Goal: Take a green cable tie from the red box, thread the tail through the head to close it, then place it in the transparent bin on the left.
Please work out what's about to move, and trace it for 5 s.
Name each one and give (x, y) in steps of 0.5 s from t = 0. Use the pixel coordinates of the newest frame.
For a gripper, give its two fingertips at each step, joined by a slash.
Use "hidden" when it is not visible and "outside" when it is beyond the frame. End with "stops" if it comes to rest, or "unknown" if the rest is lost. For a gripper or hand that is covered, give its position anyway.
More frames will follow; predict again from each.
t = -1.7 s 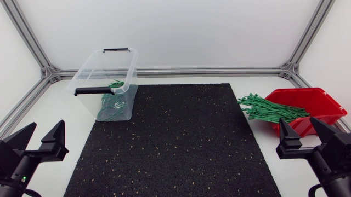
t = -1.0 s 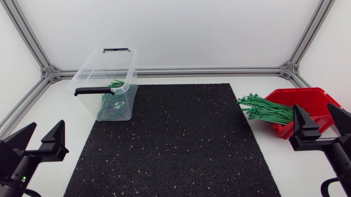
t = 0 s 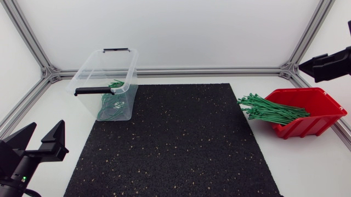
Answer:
green cable tie: (280, 114) (280, 114) (280, 114) (280, 114) (280, 114) (280, 114) (280, 114) (280, 114) (280, 113) (284, 105) (288, 88)
robot's right gripper: (296, 68)/(323, 60) (285, 90)/(295, 74) (287, 108)/(282, 85) (275, 120)/(270, 101) (266, 123)/(263, 113) (260, 124)/(257, 116) (257, 127)/(255, 120) (257, 125)/(256, 122) (259, 121)/(259, 121) (262, 96)/(262, 96) (274, 62)/(274, 62)

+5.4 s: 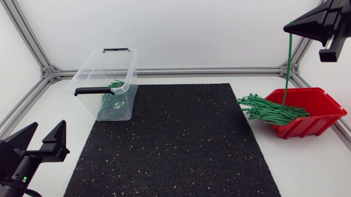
green cable tie: (288, 67) (241, 63) (198, 79) (154, 95) (136, 113) (151, 131) (159, 141) (166, 151) (171, 156) stops
robot's right gripper: (281, 28)/(281, 28) (229, 20)/(229, 20) (169, 33)/(169, 33) (133, 58)/(133, 58) (116, 73)/(116, 73) (167, 92)/(169, 91) (188, 113)/(189, 112) (203, 116)/(206, 113) (206, 125)/(216, 116) (188, 128)/(196, 115) (166, 146)/(173, 130)

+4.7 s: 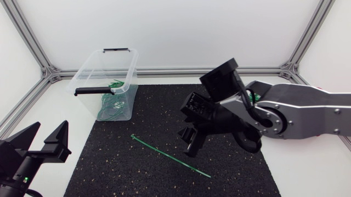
green cable tie: (171, 156) (171, 156) (171, 156) (171, 156) (171, 156) (185, 158) (200, 160) (207, 162) stops
robot's right gripper: (176, 136)/(183, 123) (158, 145)/(165, 129) (152, 148)/(158, 133) (153, 156)/(158, 143) (152, 153)/(155, 147) (155, 154)/(156, 153) (180, 163)/(180, 163) (193, 166)/(193, 165) (191, 169)/(190, 160) (174, 170)/(173, 159) (175, 171)/(175, 160)

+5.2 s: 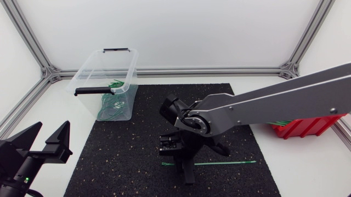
green cable tie: (208, 163) (211, 159) (209, 153) (210, 154) (207, 158) (198, 181) stops
robot's left gripper: (43, 123)/(73, 122) (43, 123)/(73, 122) (43, 123)/(73, 122) (43, 123)/(73, 122) (45, 123)/(74, 123) (52, 123)/(80, 125) (55, 124)/(83, 127) stops
robot's right gripper: (176, 170)/(175, 159) (179, 157)/(179, 149) (179, 156)/(179, 155) (179, 157)/(179, 157) (178, 143)/(178, 143) (180, 143)/(180, 142) (177, 173)/(175, 161) (173, 189)/(170, 176) (172, 194)/(168, 180) outside/(167, 187) outside/(164, 193)

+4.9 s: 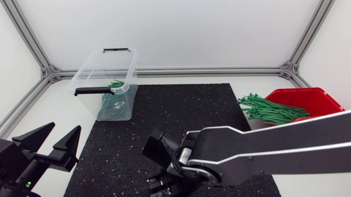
green cable tie: (198, 181) (198, 183) (200, 187) (197, 164) (193, 141) (183, 120) (173, 112) (167, 106) (163, 105) (162, 105) (161, 105)
robot's left gripper: (56, 124)/(84, 128) (57, 124)/(84, 128) (57, 124)/(84, 128) (67, 124)/(91, 129) (86, 117)/(105, 119) (102, 100)/(119, 94) (112, 79)/(127, 68) (122, 71)/(135, 59) (131, 68)/(141, 59) (135, 66)/(142, 60) (138, 67)/(142, 63)
robot's right gripper: outside/(165, 192) outside outside (169, 157)/(169, 156) (166, 130)/(166, 129) (155, 97)/(155, 97) (146, 83)/(147, 83) (143, 73)/(144, 73) (141, 72)/(142, 72) (140, 72)/(140, 72) (137, 71)/(138, 71)

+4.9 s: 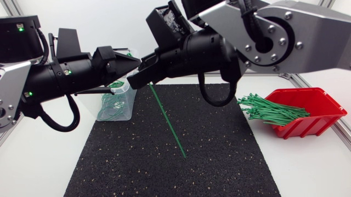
green cable tie: (161, 105) (160, 105) (159, 105) (161, 103) (172, 92) (182, 102) (155, 119) (145, 117) (149, 127) (152, 137) (152, 135)
robot's left gripper: (137, 67)/(142, 63) (138, 65)/(141, 62) (140, 65)/(141, 64) (140, 64)/(140, 64) (136, 69)/(136, 69) (136, 75)/(136, 75) (136, 74)/(136, 74) (142, 86)/(142, 86) (148, 96)/(148, 96) (149, 101)/(149, 101) (149, 101)/(149, 102)
robot's right gripper: (138, 71)/(138, 70) (137, 71)/(137, 70) (137, 71)/(137, 71) (136, 72)/(137, 72) (142, 93)/(154, 84) (164, 105)/(177, 90) (157, 119)/(174, 94) (142, 117)/(157, 94) (144, 117)/(153, 101) (141, 117)/(148, 106) (139, 110)/(140, 108)

